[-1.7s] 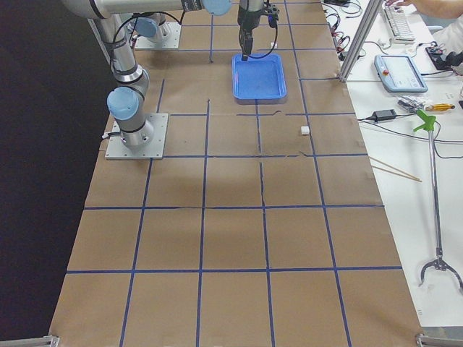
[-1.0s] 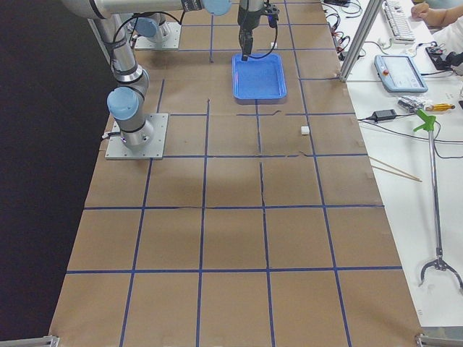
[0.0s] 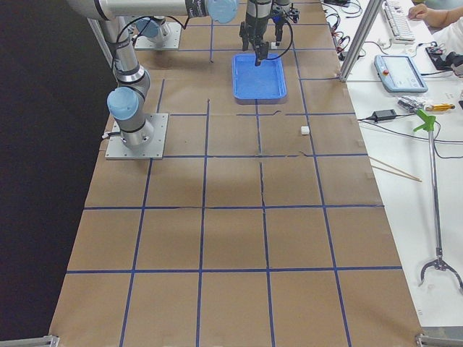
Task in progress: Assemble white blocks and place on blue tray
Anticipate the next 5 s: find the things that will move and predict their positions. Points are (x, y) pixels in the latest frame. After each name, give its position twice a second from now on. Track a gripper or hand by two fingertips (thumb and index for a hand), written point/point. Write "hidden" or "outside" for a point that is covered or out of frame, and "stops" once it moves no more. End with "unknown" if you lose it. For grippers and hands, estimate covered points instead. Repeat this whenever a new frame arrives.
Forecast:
white block: (273, 45) hidden hidden hidden (268, 50) (265, 56) (258, 65) (256, 70) (254, 73) stops
robot's left gripper: (276, 35)/(277, 45) (274, 41)/(275, 51) (274, 44)/(274, 51) (274, 44)/(275, 48) (273, 44)/(273, 48) (263, 59)/(259, 62) (260, 68)/(254, 69) (258, 73)/(252, 74) (258, 75)/(250, 76) (263, 58)/(246, 59) (253, 26)/(235, 26)
robot's right gripper: (245, 51)/(257, 65) (254, 68)/(275, 77) (281, 88)/(305, 88) (309, 95)/(331, 93) (309, 104)/(330, 103) (307, 115)/(327, 115) (301, 125)/(319, 125) (295, 132)/(313, 131) (294, 134)/(311, 132) (297, 131)/(309, 130) (301, 130)/(308, 130)

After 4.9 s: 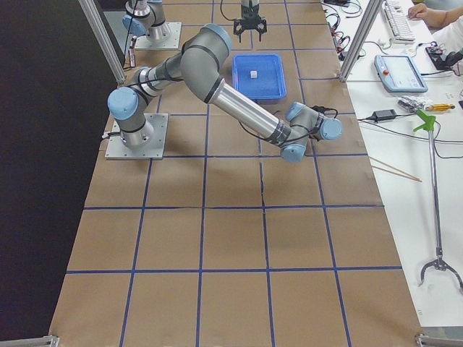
person's hand: (412, 17)/(408, 16) (412, 17)/(408, 16) (412, 17)/(408, 16) (412, 17)/(408, 16) (412, 17)/(408, 16) (412, 17)/(408, 16) (413, 17)/(408, 16) (413, 17)/(409, 16) (420, 22)/(416, 22) (432, 31)/(430, 35) (439, 36)/(437, 41)
robot's left gripper: (255, 30)/(237, 30) (246, 10)/(228, 13) outside outside outside outside stops
robot's right gripper: (301, 130)/(308, 130) (303, 128)/(310, 127) (305, 109)/(312, 109) (292, 85)/(300, 85) (278, 73)/(285, 74) (263, 76)/(269, 76) (256, 79)/(262, 79) (251, 78)/(257, 77) stops

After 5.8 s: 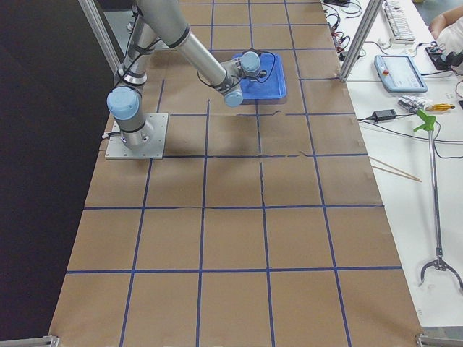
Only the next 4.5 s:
person's hand: (438, 35)/(437, 40) (438, 35)/(437, 40) (438, 35)/(437, 40) (438, 35)/(437, 40) (438, 36)/(436, 40) (437, 36)/(434, 38) (434, 32)/(431, 32) (432, 27)/(428, 26) (430, 24)/(425, 21) (429, 23)/(424, 20)
robot's right gripper: (250, 78)/(256, 78) (250, 78)/(256, 78) (250, 78)/(256, 78) (250, 78)/(256, 78) (249, 78)/(257, 78) (249, 75)/(263, 75) (253, 71)/(270, 74) (257, 68)/(271, 77) (259, 68)/(267, 81) (255, 56)/(259, 70)

